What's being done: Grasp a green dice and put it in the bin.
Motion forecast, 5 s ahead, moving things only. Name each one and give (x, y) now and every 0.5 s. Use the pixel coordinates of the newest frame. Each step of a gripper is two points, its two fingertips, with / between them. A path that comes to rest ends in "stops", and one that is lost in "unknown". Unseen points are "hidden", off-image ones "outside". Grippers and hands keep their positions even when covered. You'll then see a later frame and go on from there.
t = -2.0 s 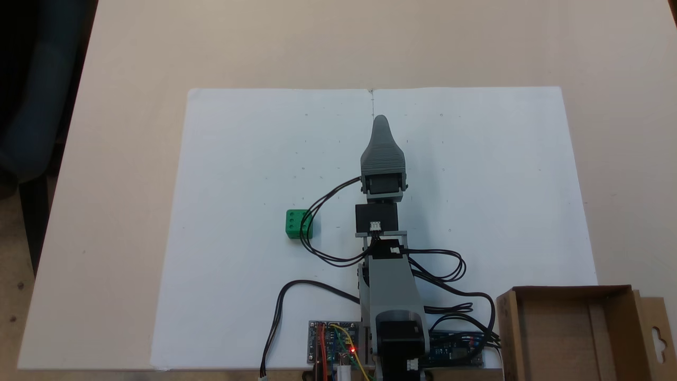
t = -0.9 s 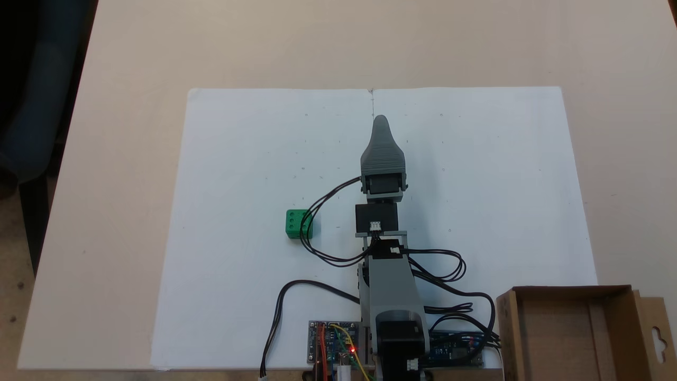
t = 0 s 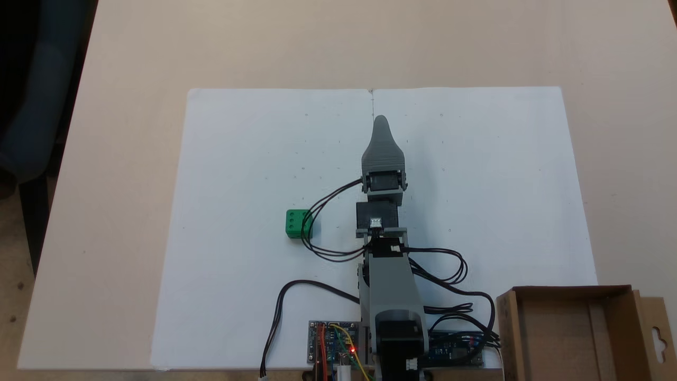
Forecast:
gripper: (389, 122)/(380, 121) (381, 51)/(377, 77) (307, 89)/(327, 121) (286, 165)/(322, 185) (281, 164)/(317, 181) (265, 186)/(304, 188) (232, 207)/(270, 200) (229, 212)/(266, 205) (232, 213)/(268, 206) (236, 216)/(271, 209) (234, 221)/(268, 213)

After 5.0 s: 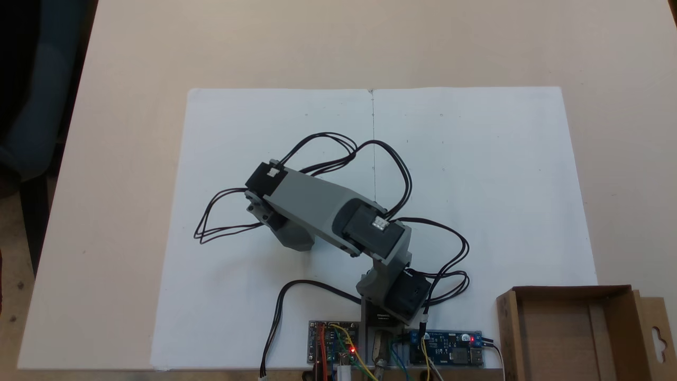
gripper: (233, 221)/(268, 212) (233, 223)/(265, 214) (228, 217)/(260, 209) (235, 210)/(267, 204) (248, 208)/(266, 204) (246, 198)/(265, 195) (302, 123)/(320, 128) (485, 80)/(483, 100) outside/(668, 212) outside outside/(675, 327)

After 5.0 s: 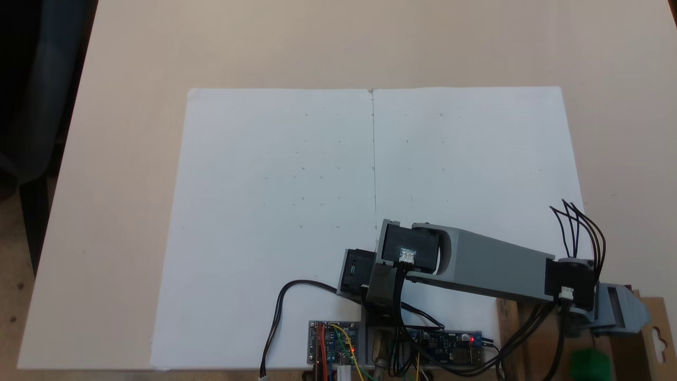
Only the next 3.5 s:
green dice: (590, 365) (566, 374) stops
gripper: outside/(675, 327) outside (610, 36)/(583, 74) (391, 58)/(391, 91) (383, 88)/(383, 114) (383, 121)/(383, 139) (386, 119)/(385, 128) (388, 129)/(388, 125)

